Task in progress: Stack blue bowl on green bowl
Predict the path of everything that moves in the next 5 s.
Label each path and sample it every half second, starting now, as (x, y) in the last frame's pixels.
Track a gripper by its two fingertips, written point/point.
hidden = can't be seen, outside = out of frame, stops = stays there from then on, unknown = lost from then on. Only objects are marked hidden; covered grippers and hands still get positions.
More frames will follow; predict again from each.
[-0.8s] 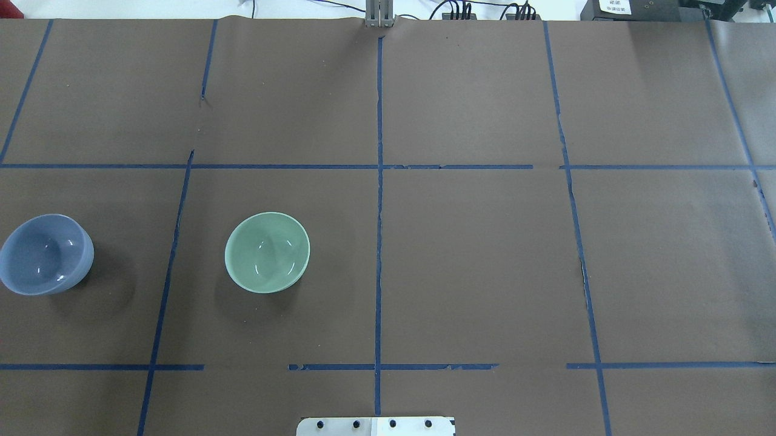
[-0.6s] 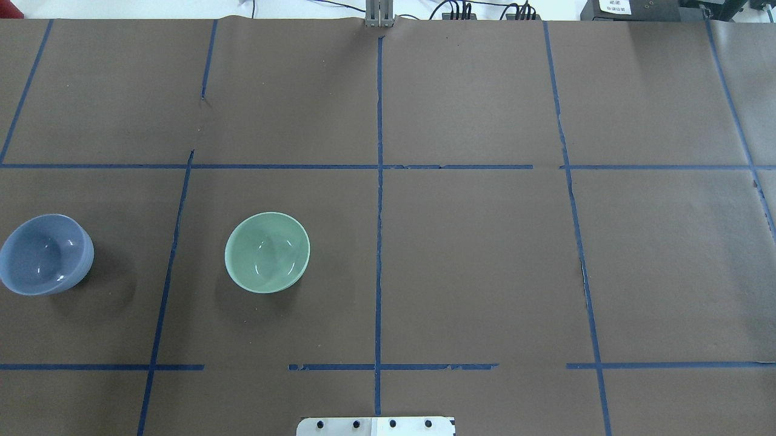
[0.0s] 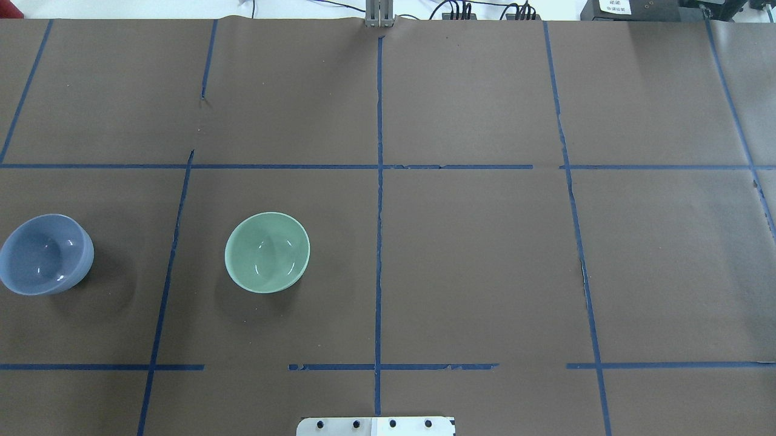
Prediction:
blue bowl: (46, 254) (46, 254) (46, 254) (46, 254) (48, 253) (53, 235) (96, 210) (229, 222) (255, 239) (269, 246) (270, 248)
black robot gripper: outside outside outside (28, 249)/(2, 251) (17, 252)/(9, 252) (17, 237)/(10, 237) (55, 218)/(48, 219) (191, 239)/(185, 240) (219, 257)/(213, 258) (234, 263)/(228, 265) (239, 249)/(227, 252)

